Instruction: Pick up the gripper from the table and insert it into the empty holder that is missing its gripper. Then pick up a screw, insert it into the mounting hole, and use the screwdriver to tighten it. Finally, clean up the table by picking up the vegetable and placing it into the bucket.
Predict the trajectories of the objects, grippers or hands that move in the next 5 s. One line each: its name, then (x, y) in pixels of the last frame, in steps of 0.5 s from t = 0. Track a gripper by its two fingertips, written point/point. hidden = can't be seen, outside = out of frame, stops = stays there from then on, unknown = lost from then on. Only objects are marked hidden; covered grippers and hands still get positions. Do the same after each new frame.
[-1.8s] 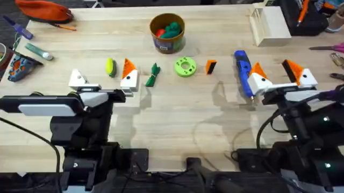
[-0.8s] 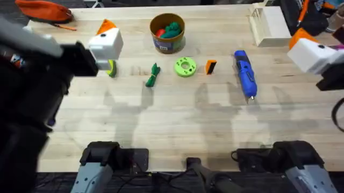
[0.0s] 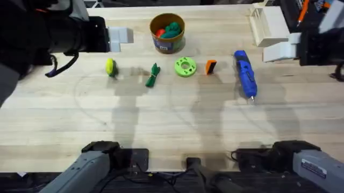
left gripper: (60, 38)/(121, 45) (78, 44)/(132, 53) (109, 52)/(150, 68) (126, 57)/(157, 75) (132, 61)/(155, 76) (138, 65)/(153, 78) (134, 48)/(147, 60) (125, 33)/(139, 43) (114, 29)/(141, 42) (103, 27)/(148, 45) (93, 20)/(151, 36)
right gripper: (275, 57)/(322, 57) (269, 59)/(315, 59) stops

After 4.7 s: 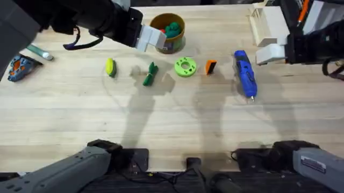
left gripper: (98, 27)/(151, 46) (90, 15)/(151, 29) (79, 6)/(150, 14) (60, 5)/(140, 8) (68, 25)/(137, 32) (102, 54)/(157, 68) (117, 59)/(167, 81) (137, 72)/(176, 105) (148, 79)/(180, 118) stops

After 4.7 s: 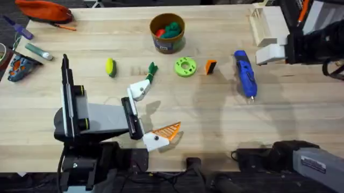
left gripper: (149, 80)/(181, 121) (147, 78)/(180, 118) (145, 77)/(180, 114) stops
right gripper: (268, 60)/(313, 60) (268, 60)/(313, 60) (268, 60)/(313, 60) (268, 60)/(313, 60) (268, 60)/(313, 60) (261, 61)/(299, 60) (237, 57)/(270, 55) (215, 56)/(245, 55) (206, 61)/(234, 60) (204, 63)/(228, 62) (206, 61)/(227, 60)

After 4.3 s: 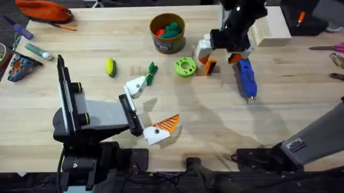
orange ribbed gripper finger with black pad: (211, 67) (211, 64) (212, 60) (213, 57) (214, 54) (214, 51) (204, 41) (191, 50) (187, 72) (184, 81) (173, 77)
right gripper: (204, 64)/(229, 63) (206, 62)/(227, 61) (207, 59)/(225, 59) (209, 57)/(224, 56) (211, 54)/(222, 54) (213, 52)/(220, 52) (203, 40)/(207, 45) (194, 50)/(196, 56) (191, 71)/(193, 76) (189, 78)/(192, 84) (182, 74)/(184, 80)

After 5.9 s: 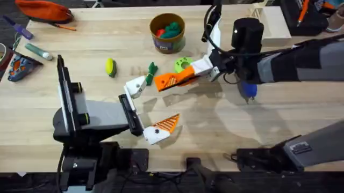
orange ribbed gripper finger with black pad: (167, 81) (163, 84) (160, 86) (159, 86) (156, 87) (156, 86) (156, 86) (155, 85) (154, 84) (153, 83) (150, 83)
right gripper: (175, 79)/(178, 84) (172, 81)/(175, 86) (169, 83)/(172, 88) (167, 82)/(170, 88) (164, 83)/(168, 88) (164, 83)/(168, 88) (164, 82)/(167, 88) (163, 81)/(166, 87) (162, 80)/(165, 87) (161, 79)/(164, 86) (158, 77)/(162, 84)

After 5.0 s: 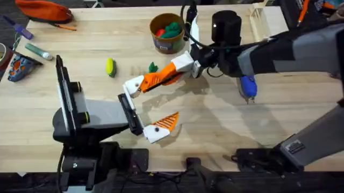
orange ribbed gripper finger with black pad: (150, 83) (147, 84) (146, 85) stops
right gripper: (158, 77)/(162, 84) (154, 79)/(158, 86) (153, 79)/(156, 86) (150, 79)/(154, 86) (148, 79)/(152, 86) (147, 80)/(151, 87) (147, 80)/(151, 86) (147, 80)/(151, 86) (146, 79)/(150, 86) (144, 76)/(153, 86) (142, 70)/(159, 85)

